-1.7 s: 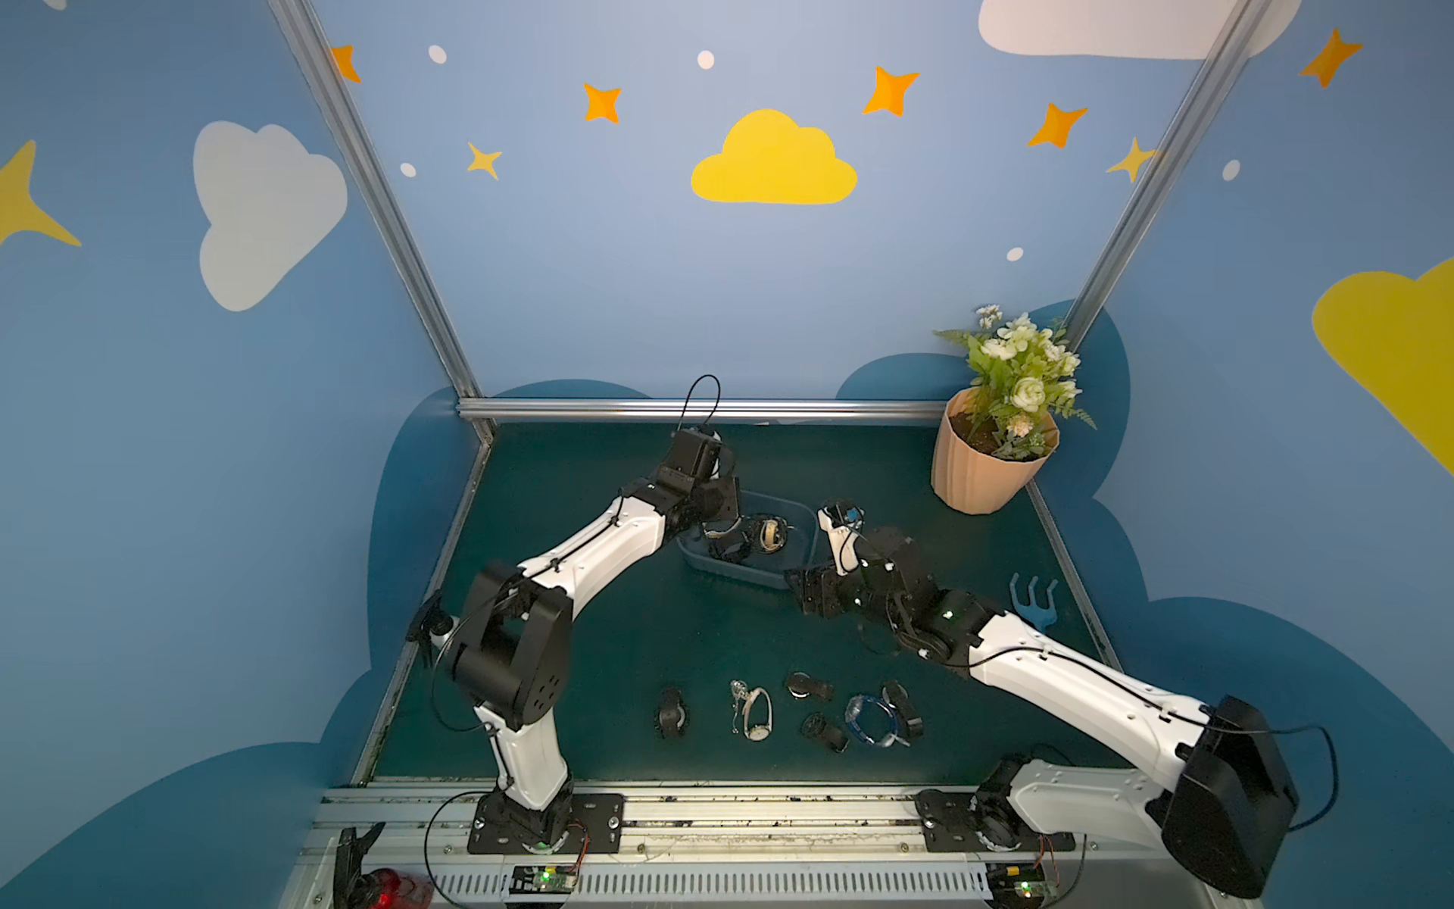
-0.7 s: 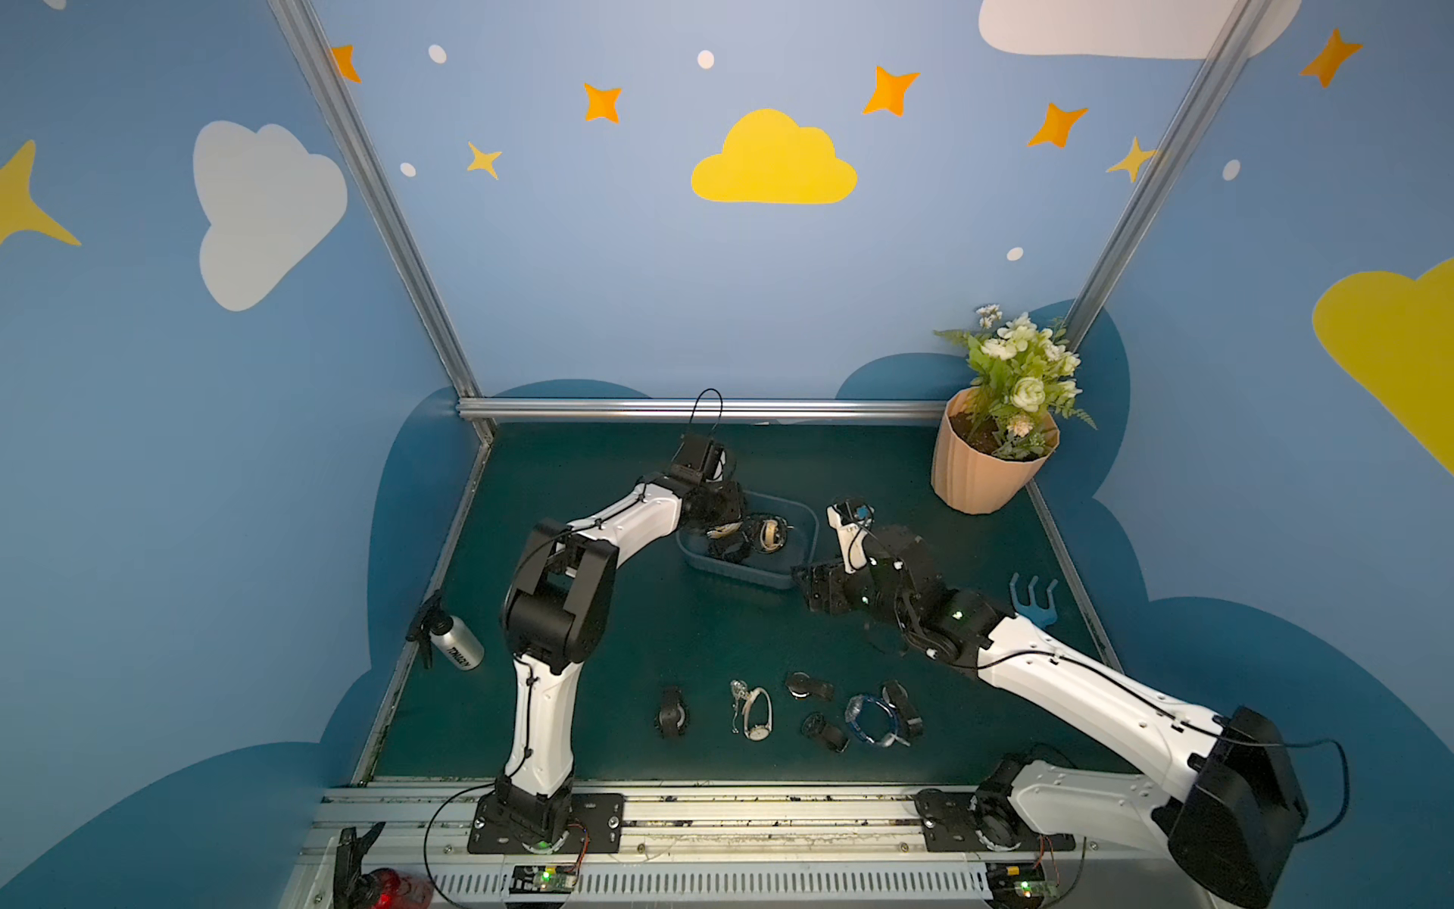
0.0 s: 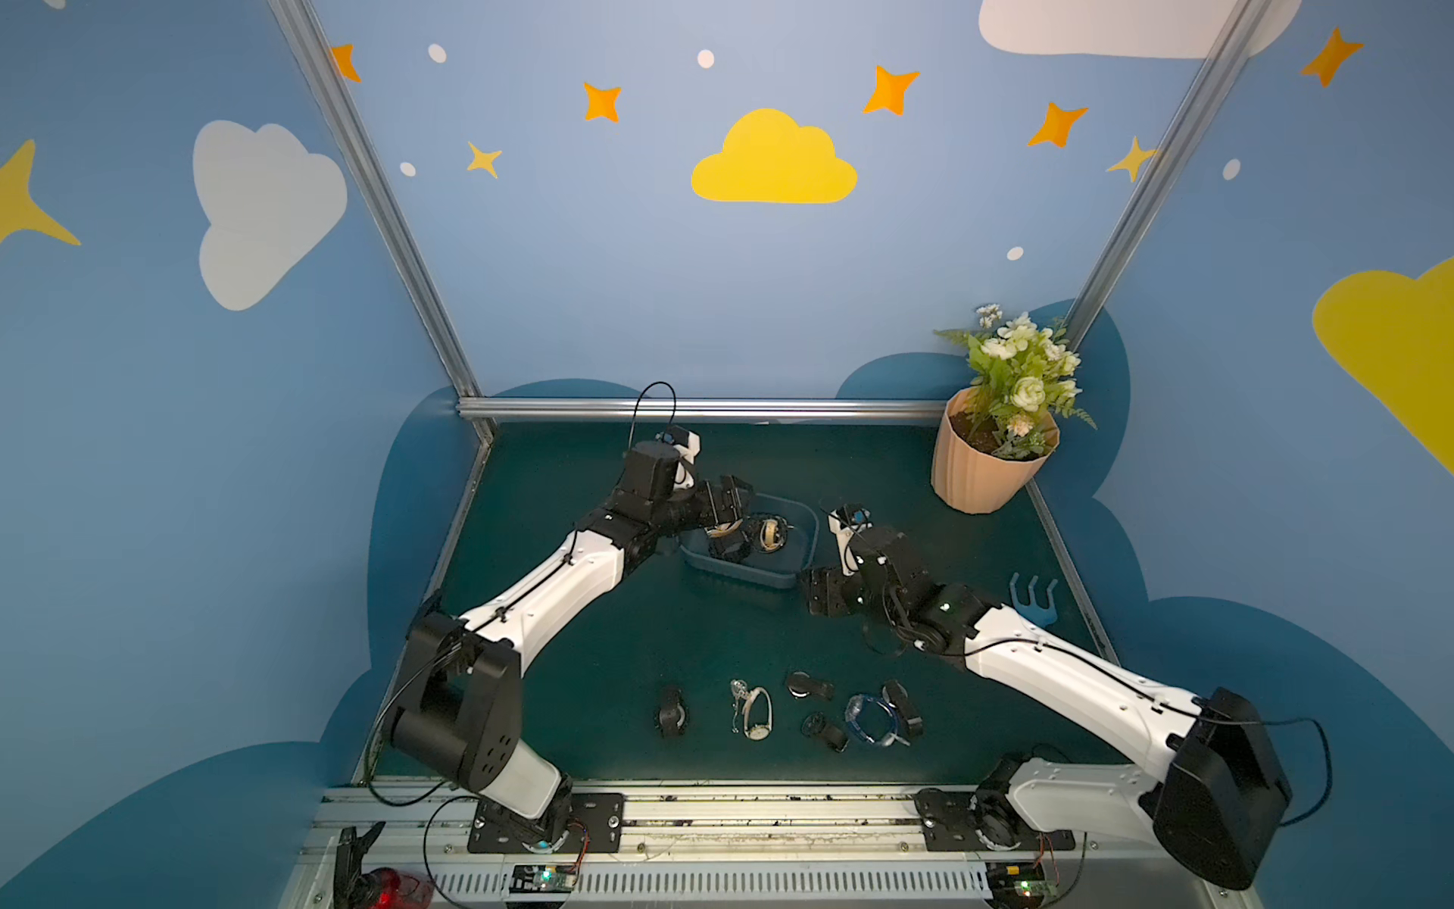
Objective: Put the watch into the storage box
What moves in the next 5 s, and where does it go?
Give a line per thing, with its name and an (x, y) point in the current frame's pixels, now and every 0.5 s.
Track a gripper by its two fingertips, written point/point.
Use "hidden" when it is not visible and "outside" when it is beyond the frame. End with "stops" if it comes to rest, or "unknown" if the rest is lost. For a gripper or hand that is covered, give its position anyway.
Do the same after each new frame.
slim black watch: (902, 707) (902, 707) (902, 707) hidden hidden hidden hidden hidden (906, 711) (905, 702) (901, 676)
left gripper: (743, 486)/(748, 514) (730, 547)/(728, 578) (729, 561)/(727, 593) stops
right gripper: (804, 575)/(809, 614) (834, 611)/(841, 651) (868, 662)/(875, 704) (889, 687)/(900, 730) (892, 694)/(902, 733) (890, 698)/(900, 731) (888, 702)/(897, 729) (888, 702)/(897, 724) (888, 702)/(897, 719) (885, 689)/(894, 705) (877, 666)/(886, 679)

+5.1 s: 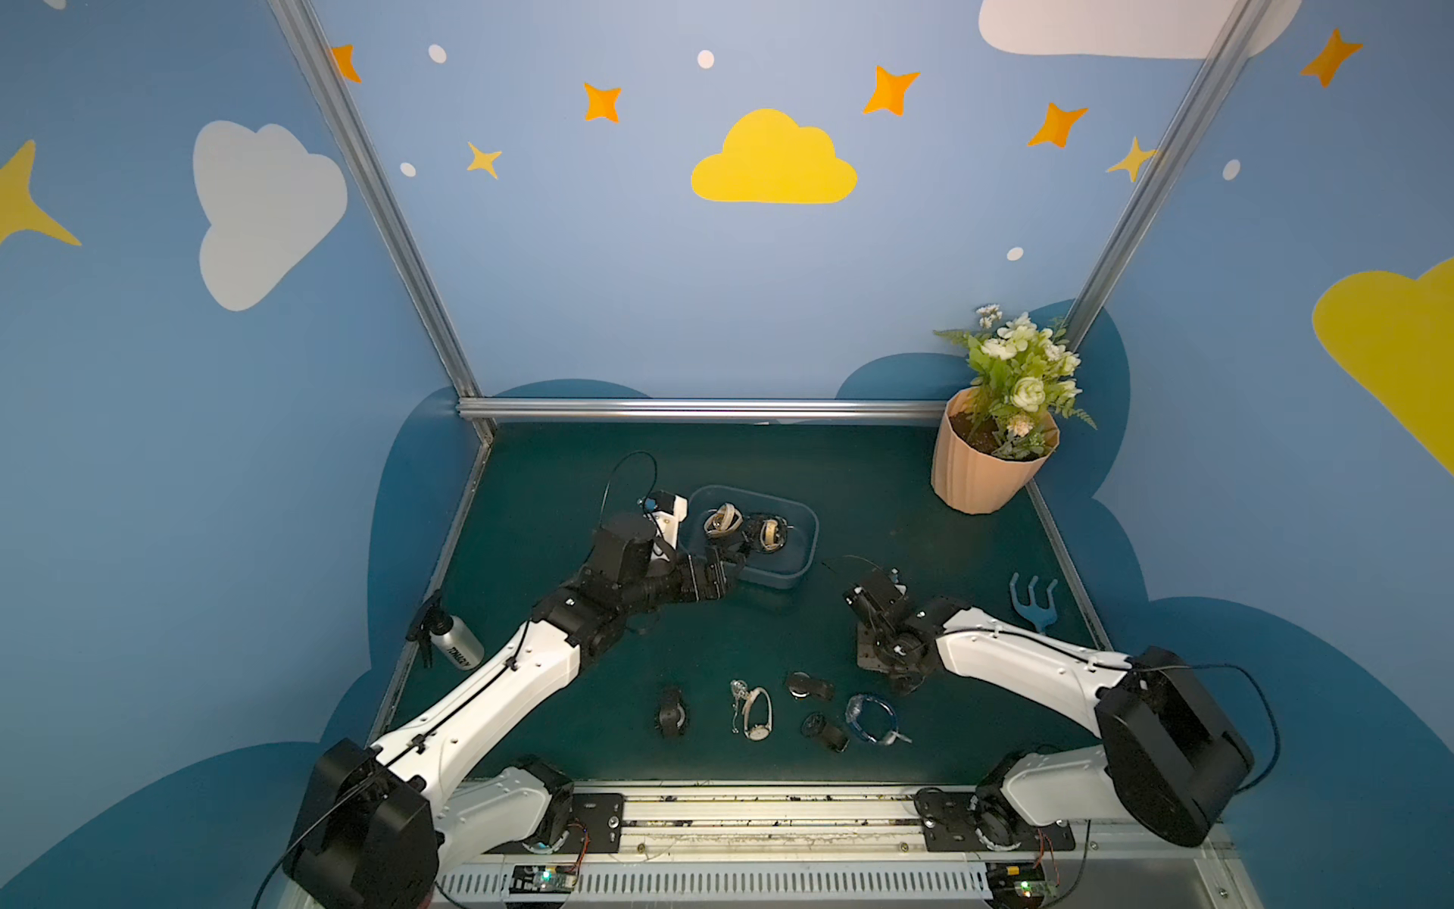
slim black watch: (900, 670) (893, 641) (838, 559) (774, 536) (761, 546) (755, 551) stops
left gripper: (727, 564)/(725, 595) (727, 564)/(725, 595) (719, 567)/(719, 601) (707, 576)/(707, 612) (701, 577)/(701, 615) (696, 581)/(698, 620) (691, 588)/(694, 627) (689, 611)/(692, 650) (691, 645)/(690, 685) (693, 679)/(688, 720) (704, 686)/(697, 707)
right gripper: (875, 661)/(884, 673) (863, 632)/(872, 643) (816, 552)/(821, 567) (766, 526)/(771, 542) (755, 533)/(761, 553) (766, 543)/(772, 570) (788, 558)/(793, 593) (794, 563)/(799, 601) (788, 561)/(794, 599) stops

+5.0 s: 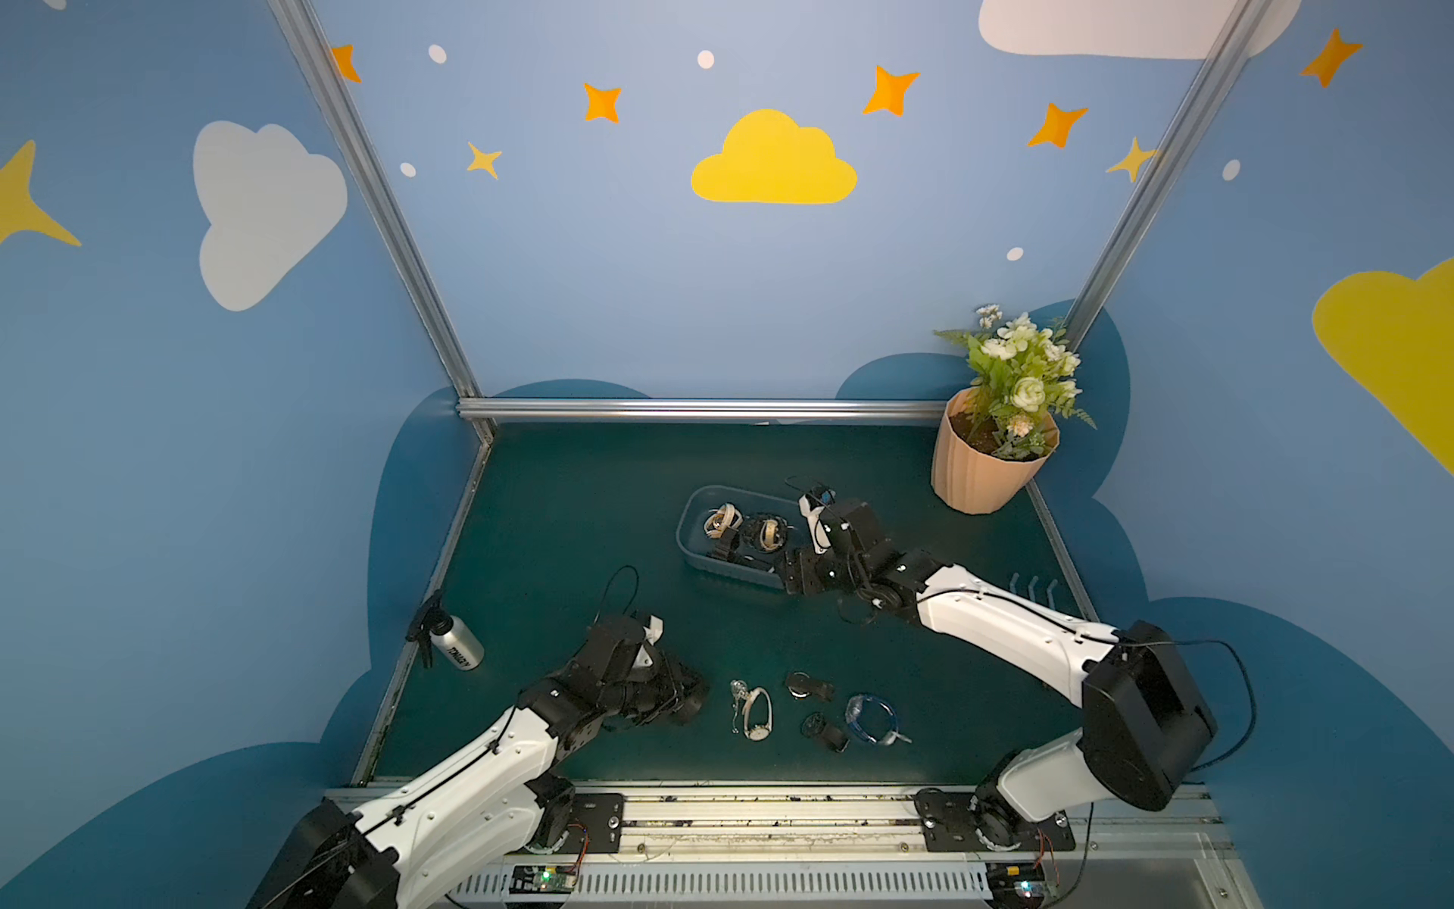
chunky black watch: (686, 704) (704, 668) (706, 606) (708, 544) (707, 509) (704, 514) stops
left gripper: (704, 686)/(697, 707) (720, 650)/(716, 668) (718, 591)/(715, 608) (717, 531)/(714, 547) (714, 497)/(712, 513) (709, 498)/(708, 517) (713, 486)/(705, 526) (712, 471)/(695, 507) (717, 502)/(714, 536) (735, 561)/(731, 597) (746, 579)/(741, 616)
right gripper: (782, 557)/(788, 595) (784, 552)/(791, 591) (797, 554)/(803, 593) (810, 556)/(815, 596) (819, 557)/(822, 598) (820, 557)/(822, 598) (820, 559)/(822, 598) (820, 559)/(824, 599) (837, 582)/(844, 625) (870, 646)/(875, 689) (886, 694)/(893, 732)

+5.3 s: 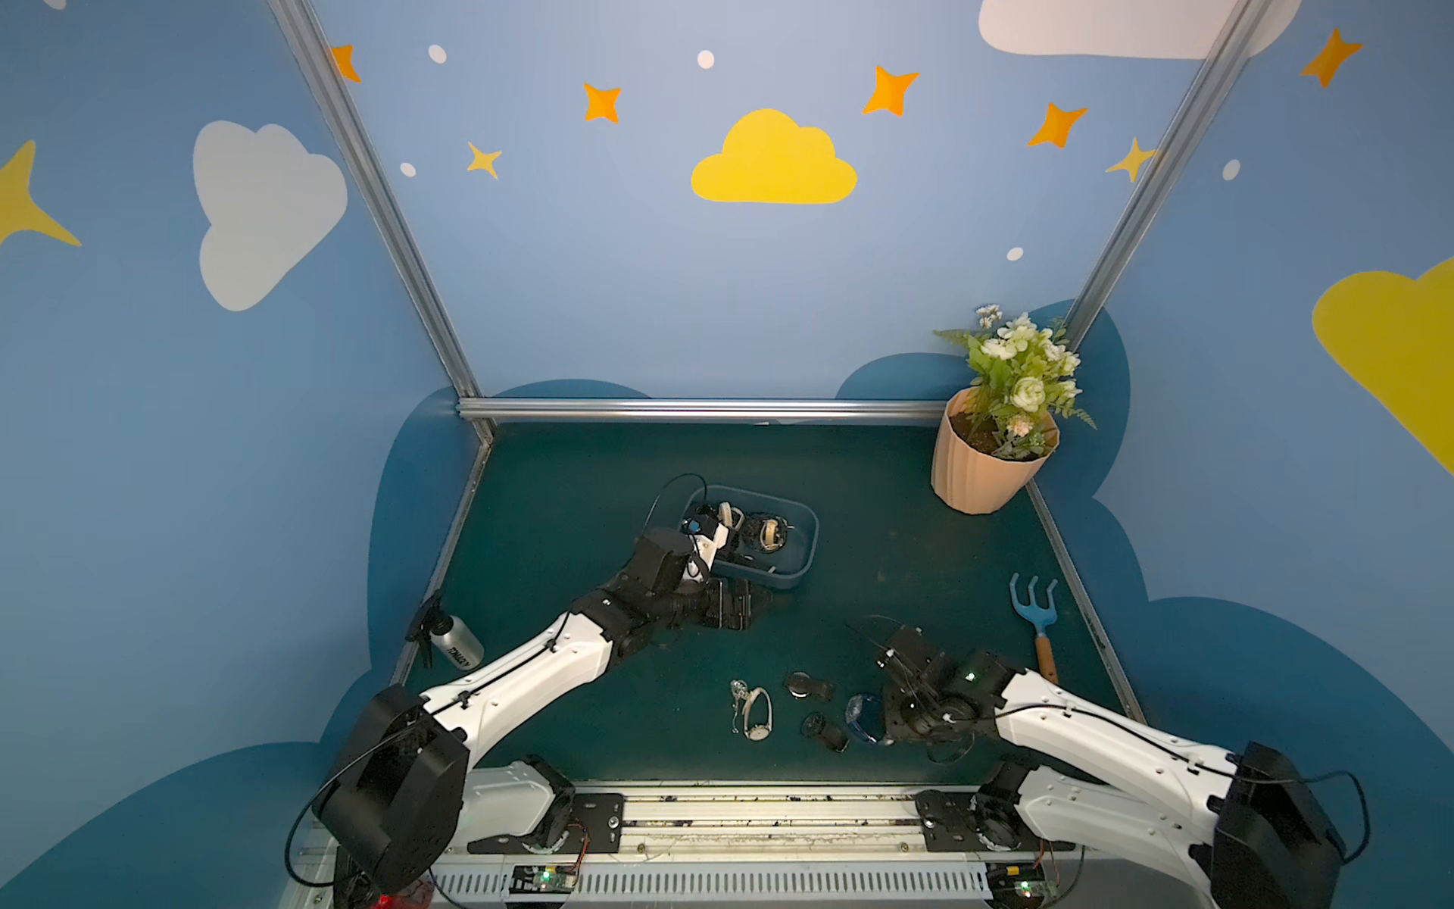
blue watch: (872, 720) (870, 709) (852, 632) (809, 559) (779, 541) stops
left gripper: (752, 589)/(748, 627) (752, 592)/(748, 633) (747, 595)/(744, 638) (740, 597)/(736, 640) (732, 602)/(728, 645) (727, 602)/(725, 645) (727, 615)/(723, 658) (729, 669)/(722, 708) (740, 692)/(727, 728) (742, 701)/(732, 726) (743, 706)/(737, 722)
right gripper: (886, 711)/(893, 736) (880, 709)/(885, 727) (861, 640)/(866, 656) (815, 563)/(819, 579) (783, 539)/(788, 555) (773, 536)/(782, 561) (779, 511)/(788, 546) (796, 539)/(803, 577) (800, 545)/(806, 584) stops

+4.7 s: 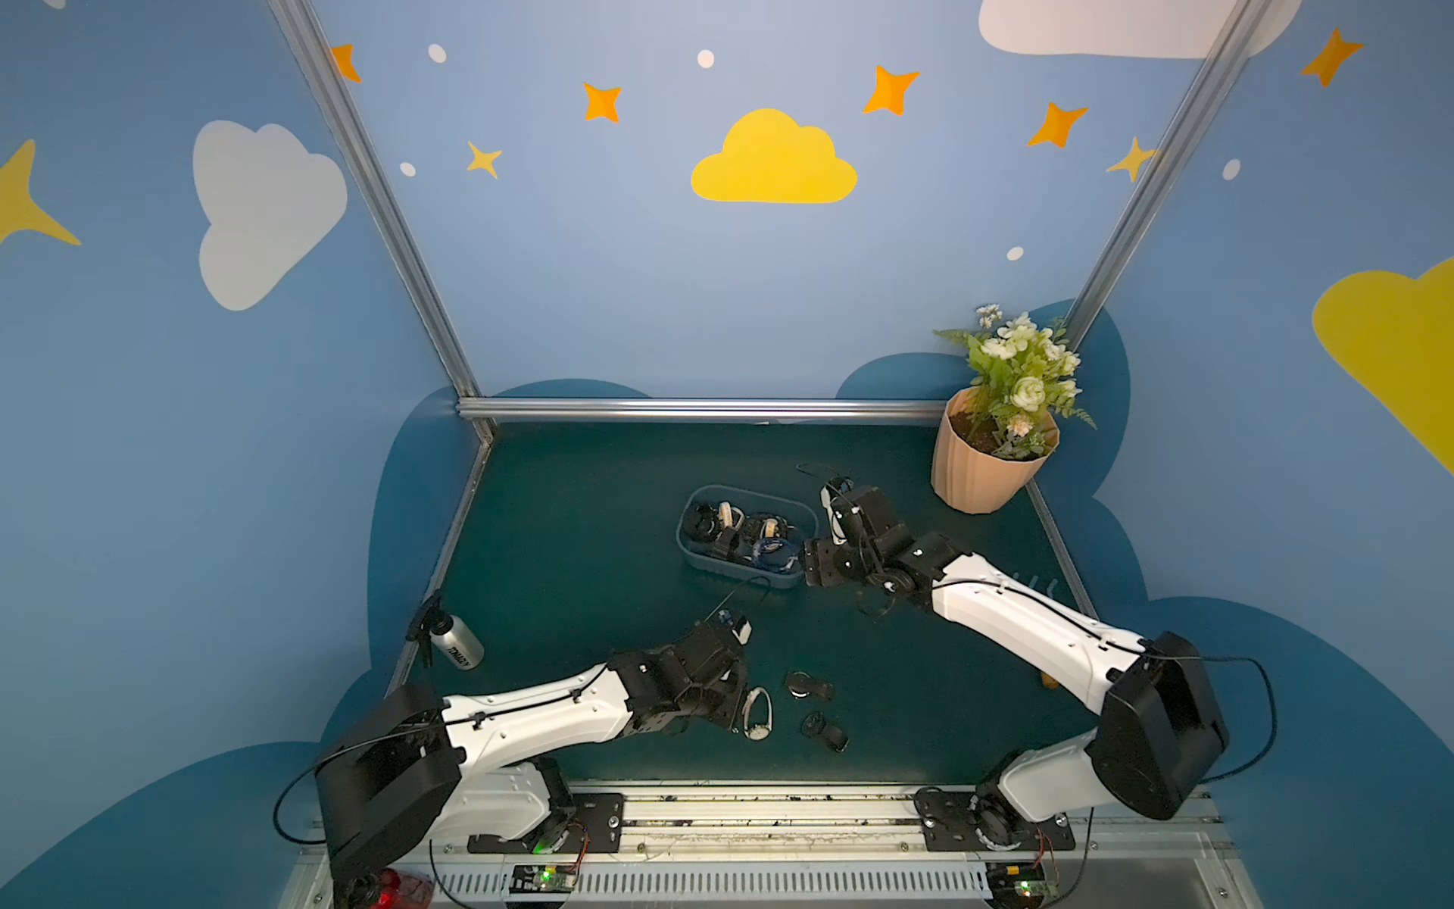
small silver watch: (738, 704) hidden hidden hidden hidden hidden hidden hidden (738, 543) stops
left gripper: (743, 704)/(734, 725) (743, 707)/(738, 720) (738, 679)/(734, 695) (738, 594)/(734, 610) (751, 540)/(747, 556) (748, 534)/(742, 553) (747, 534)/(737, 562) (735, 565)/(730, 602) (725, 593)/(725, 637) (726, 606)/(726, 650) (727, 619)/(727, 663)
right gripper: (804, 545)/(811, 586) (807, 545)/(811, 586) (807, 545)/(811, 586) (817, 567)/(822, 608) (810, 580)/(821, 619) (806, 582)/(817, 620) (806, 587)/(818, 626) (812, 614)/(828, 653) (817, 639)/(835, 677) (814, 653)/(832, 689) (811, 667)/(829, 700)

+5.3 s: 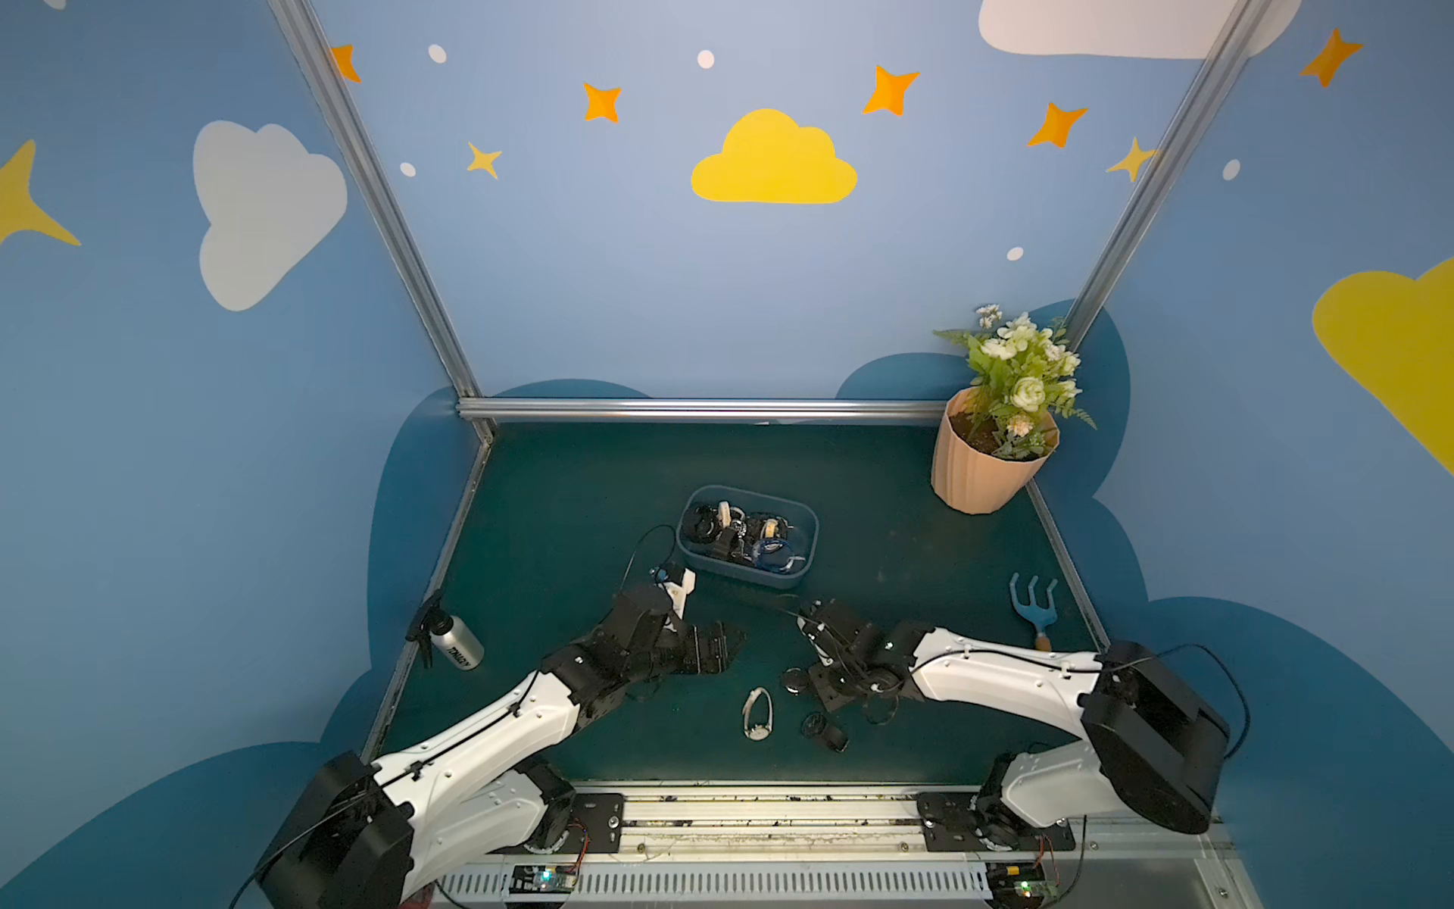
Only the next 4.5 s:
dark round-faced watch: (804, 684) (800, 680) (798, 676) (789, 676) (782, 676) (782, 675) (779, 673) (777, 662) (801, 614) (811, 562)
right gripper: (809, 675)/(827, 707) (807, 675)/(825, 705) (804, 670)/(822, 700) (797, 669)/(815, 699) (796, 669)/(815, 699) (792, 668)/(811, 698) (786, 668)/(800, 687) (784, 660)/(798, 678) (808, 614)/(820, 636) (811, 564)/(820, 584)

